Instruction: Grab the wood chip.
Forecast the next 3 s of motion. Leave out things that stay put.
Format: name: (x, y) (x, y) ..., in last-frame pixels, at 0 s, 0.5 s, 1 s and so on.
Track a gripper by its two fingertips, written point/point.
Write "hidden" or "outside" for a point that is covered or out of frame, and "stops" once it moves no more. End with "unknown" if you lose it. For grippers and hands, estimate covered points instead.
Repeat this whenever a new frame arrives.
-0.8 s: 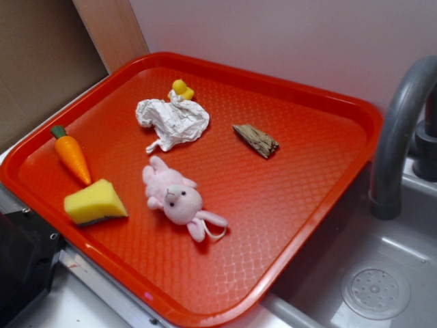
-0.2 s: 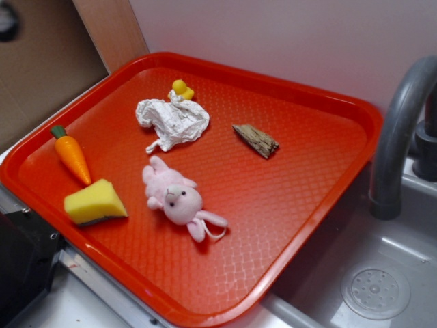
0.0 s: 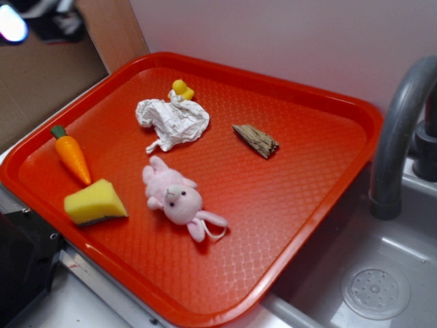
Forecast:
brown wood chip: (257, 140) (257, 140) (257, 140) (257, 140) (258, 139) (253, 133) (232, 116)
robot's right gripper: (33, 35)/(80, 32) (136, 67)/(195, 48) (221, 119)/(273, 95) (234, 139)/(278, 113) (241, 136)/(264, 123) (238, 130)/(260, 121) (201, 71)/(221, 67)

